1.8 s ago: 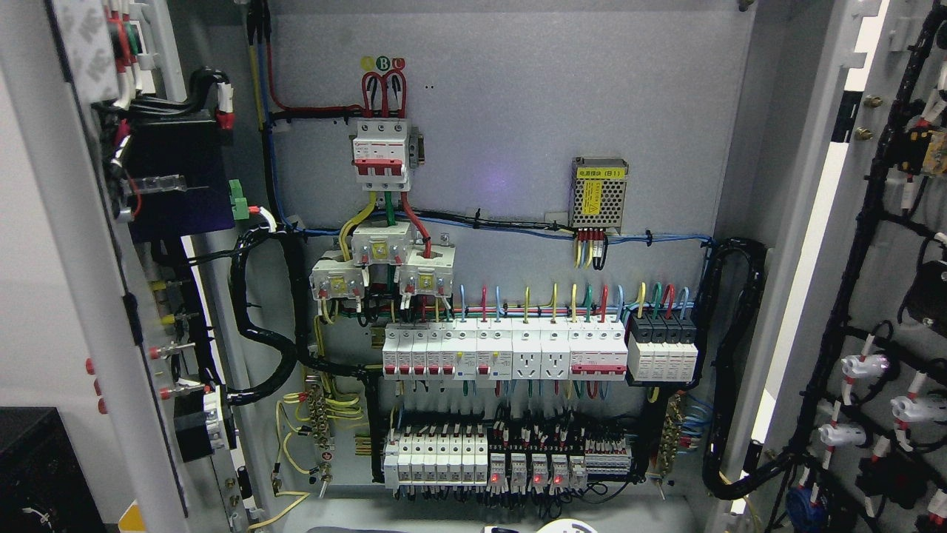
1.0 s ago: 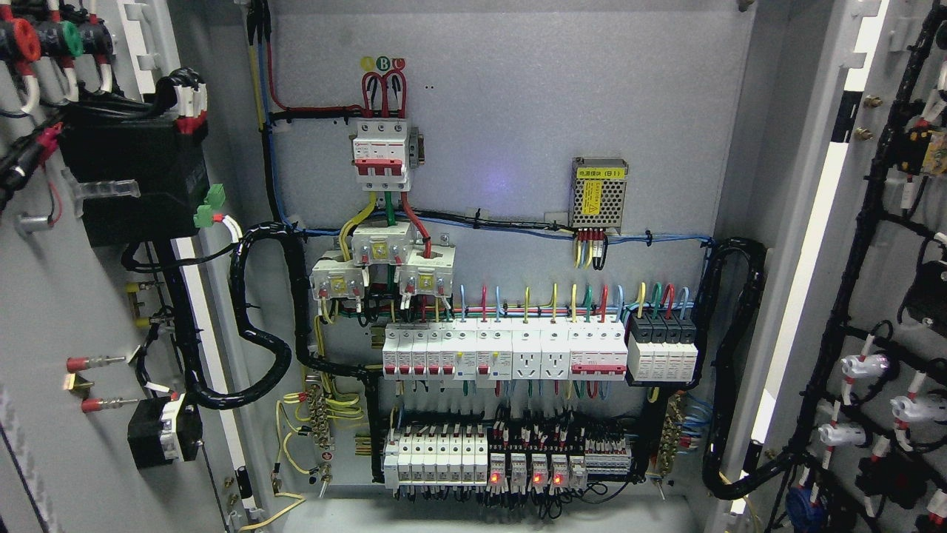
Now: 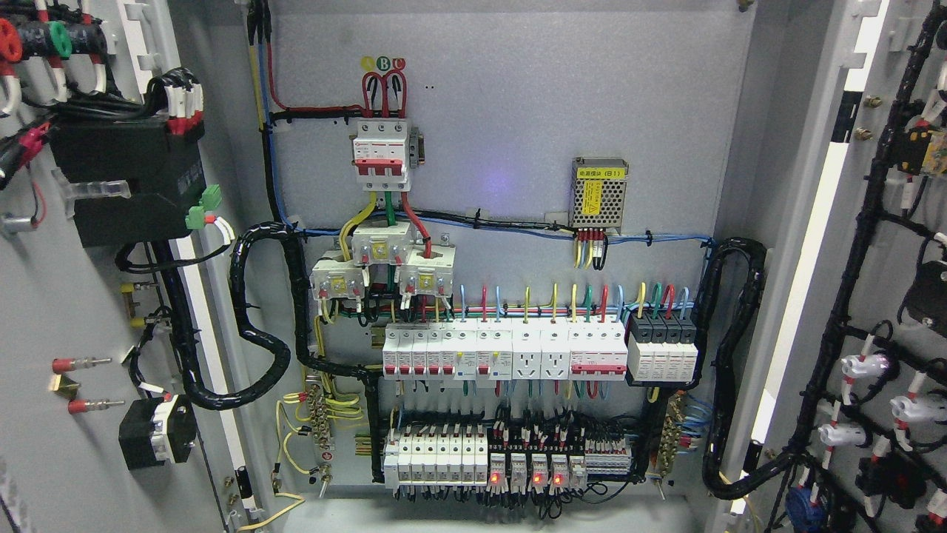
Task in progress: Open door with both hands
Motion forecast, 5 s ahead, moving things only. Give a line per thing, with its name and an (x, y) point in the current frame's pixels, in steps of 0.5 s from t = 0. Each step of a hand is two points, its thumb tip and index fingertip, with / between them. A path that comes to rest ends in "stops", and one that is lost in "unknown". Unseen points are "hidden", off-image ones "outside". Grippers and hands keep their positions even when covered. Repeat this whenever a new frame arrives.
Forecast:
right robot hand: outside outside (414, 499)/(360, 484) (456, 496)/(407, 477) (521, 497)/(483, 472) (569, 516)/(540, 493) (631, 529)/(609, 505) (726, 518)/(697, 495) (792, 495)/(760, 475) (834, 490)/(805, 464) (867, 477)/(834, 452)

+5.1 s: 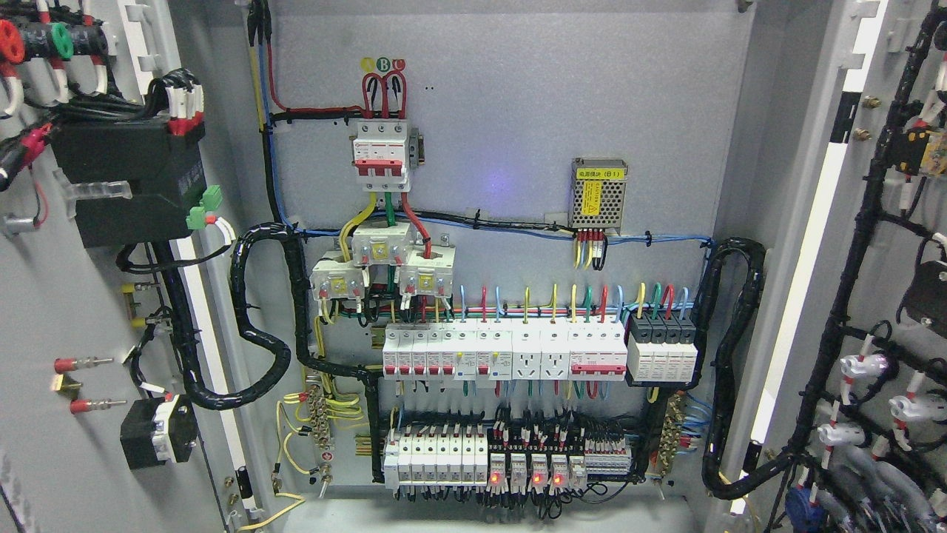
grey cabinet door with black meter: (92, 274) (89, 277) (84, 282) (81, 287) (79, 291) (78, 295) (75, 299) stops
left robot hand: outside outside (207, 532)/(223, 524) (149, 532)/(171, 520) (87, 532)/(107, 517) (25, 532)/(43, 514) outside outside outside outside outside
right robot hand: (873, 474)/(839, 449) (903, 469)/(873, 441) (919, 480)/(890, 451) (926, 496)/(898, 468) (929, 508)/(900, 482) (931, 521)/(902, 496) outside outside outside outside outside

